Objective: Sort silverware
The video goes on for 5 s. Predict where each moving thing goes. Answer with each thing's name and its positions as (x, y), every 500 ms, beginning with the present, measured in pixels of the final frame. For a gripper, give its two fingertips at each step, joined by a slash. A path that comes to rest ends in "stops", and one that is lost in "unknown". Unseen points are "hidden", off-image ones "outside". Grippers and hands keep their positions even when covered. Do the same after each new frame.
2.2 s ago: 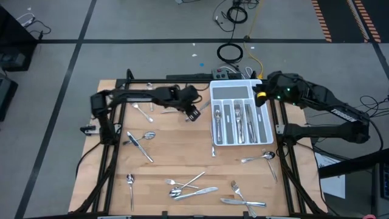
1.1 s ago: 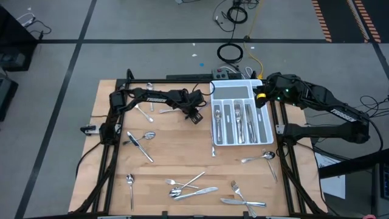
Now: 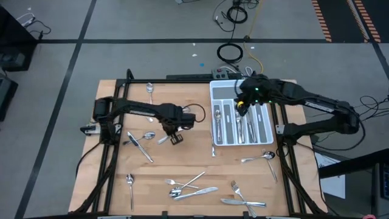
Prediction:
silver table knife: (175, 133) (175, 133) (175, 133) (175, 133) (175, 133) (175, 133) (176, 133) (184, 133) (193, 130) (194, 125) (195, 124)
robot's left gripper: (169, 130)/(169, 131) (148, 106)/(149, 107) (129, 93)/(130, 94) (129, 95)/(130, 96) stops
robot's right gripper: (233, 101)/(235, 97) (200, 114)/(201, 108) (174, 130)/(173, 121) (165, 140)/(162, 132) (171, 136)/(167, 128) (177, 138)/(174, 132) (180, 136)/(180, 133) (187, 134)/(187, 132) (198, 128)/(198, 125) (193, 133)/(192, 127) (190, 128)/(188, 122)

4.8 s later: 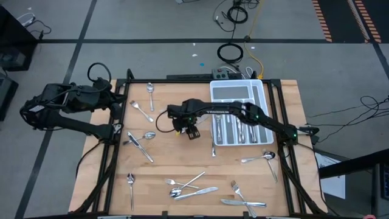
silver table knife: (195, 124) (196, 124) (194, 125) (191, 125) (188, 126) (199, 125) (213, 122) (233, 124) (251, 125) stops
robot's left gripper: (128, 97)/(128, 98) (127, 96)/(128, 97) (127, 95)/(128, 96) (126, 94)/(127, 95) (125, 93)/(126, 94) (125, 93)/(126, 93) (125, 92)/(126, 93) (123, 88)/(124, 89) (122, 86)/(123, 87) stops
robot's right gripper: (190, 130)/(187, 123) (193, 129)/(191, 123) (192, 130)/(192, 130) (189, 129)/(189, 129) (183, 127)/(183, 127) (191, 117)/(191, 117) (212, 112)/(212, 112) (249, 119)/(249, 119) (258, 123)/(258, 123) (255, 127)/(255, 127) (254, 130)/(254, 130)

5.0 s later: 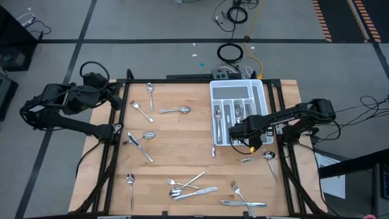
silver spoon: (259, 158) (259, 158) (259, 158) (259, 158) (259, 158) (259, 158) (258, 159) (245, 158) (229, 121) (221, 108) (223, 95)
robot's left gripper: (121, 83)/(122, 84) (121, 83)/(122, 84) (121, 83)/(122, 84) (120, 83)/(121, 84) (120, 83)/(122, 84) (120, 83)/(121, 84) (120, 83)/(121, 84) (120, 83)/(122, 84) (128, 77)/(129, 78) (170, 90)/(170, 91) (195, 90)/(195, 90)
robot's right gripper: (254, 130)/(254, 130) (255, 130)/(250, 128) (244, 137)/(243, 131) (255, 157)/(254, 151) (257, 162)/(257, 157) (261, 159)/(262, 155) (259, 158)/(259, 158) (245, 160)/(245, 160) (224, 116)/(224, 116) (219, 102)/(219, 102) (219, 89)/(219, 89)

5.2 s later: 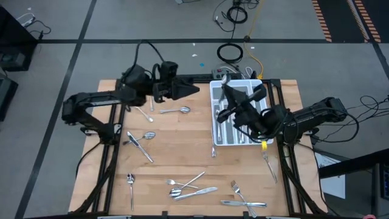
silver spoon: (224, 90) (226, 106) (227, 116) (222, 121) (221, 121) (219, 121) (217, 120) (217, 119) (218, 116) (218, 104) (217, 95)
robot's left gripper: (199, 90)/(198, 90) (204, 95)/(203, 95) (205, 96)/(203, 97) (212, 101)/(205, 103) (213, 106)/(205, 108) (213, 109)/(204, 111) (211, 110)/(206, 111) (209, 110)/(209, 110) (209, 107)/(209, 107) (208, 97)/(208, 97) (203, 88)/(203, 88)
robot's right gripper: (224, 86)/(224, 86) (225, 104)/(225, 104) (226, 113)/(226, 113) (219, 118)/(219, 118) (216, 118)/(216, 118) (213, 116)/(213, 116) (212, 115)/(212, 115) (212, 114)/(212, 114) (211, 113)/(213, 108) (222, 114)/(229, 104) (232, 121)/(238, 111)

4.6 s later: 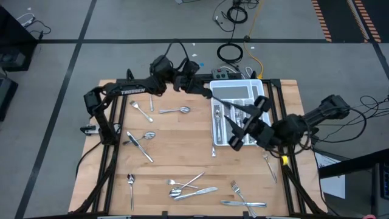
silver spoon: (218, 99) (216, 94) (208, 102) (208, 117) (216, 117) (218, 123) stops
robot's left gripper: (208, 93)/(208, 93) (203, 87)/(203, 87) (198, 90)/(198, 91) (202, 104)/(202, 104) (211, 102)/(211, 103) (216, 111)/(216, 112) (216, 112)/(216, 112) (212, 111)/(212, 111) (210, 114)/(210, 114) (215, 113)/(214, 113) (217, 110)/(216, 113)
robot's right gripper: (226, 115)/(232, 105) (232, 121)/(238, 111) (232, 119)/(239, 109) (232, 118)/(238, 109) (232, 116)/(238, 108) stops

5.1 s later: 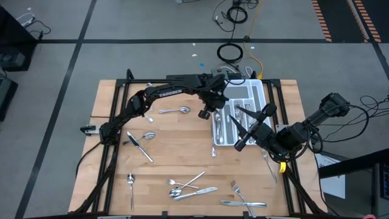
silver table knife: (243, 203) (243, 203) (243, 203) (243, 203) (243, 203) (243, 203) (243, 203) (240, 200) (237, 198) (235, 174) (246, 132)
robot's left gripper: (218, 108)/(217, 111) (203, 78)/(203, 82) (157, 54)/(158, 59) (146, 66)/(146, 70) (145, 68)/(145, 72) (145, 68)/(146, 72) (145, 70)/(145, 74) (144, 71)/(145, 75) stops
robot's right gripper: (231, 114)/(237, 107) (241, 112)/(248, 107) (234, 138)/(235, 135) (234, 188)/(235, 186) (236, 207)/(237, 199) (234, 208)/(234, 196) (230, 209)/(230, 197) (230, 203)/(230, 202) (225, 199)/(225, 198) (218, 170)/(218, 169) (240, 117)/(241, 116)

